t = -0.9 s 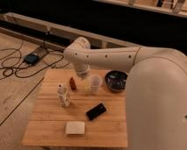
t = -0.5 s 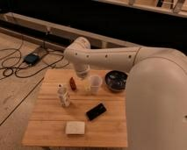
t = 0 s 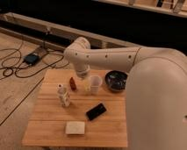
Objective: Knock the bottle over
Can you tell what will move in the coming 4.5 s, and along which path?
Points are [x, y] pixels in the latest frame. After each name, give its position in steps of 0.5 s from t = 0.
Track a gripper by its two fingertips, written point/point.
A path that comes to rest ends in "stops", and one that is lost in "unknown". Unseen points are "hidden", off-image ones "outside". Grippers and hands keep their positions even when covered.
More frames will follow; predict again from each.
white plastic bottle: [64, 96] [64, 96] [64, 96] [64, 96] [64, 96] [64, 96] [64, 96] [65, 98] [74, 105] [75, 113]
robot's right gripper: [87, 92]/[81, 75] [87, 92]/[81, 75] [87, 92]/[81, 75] [87, 92]/[81, 75] [81, 92]/[74, 75] [74, 95]/[65, 78] [68, 101]/[58, 84] [68, 105]/[57, 89] [77, 109]/[66, 93] [85, 111]/[74, 93]

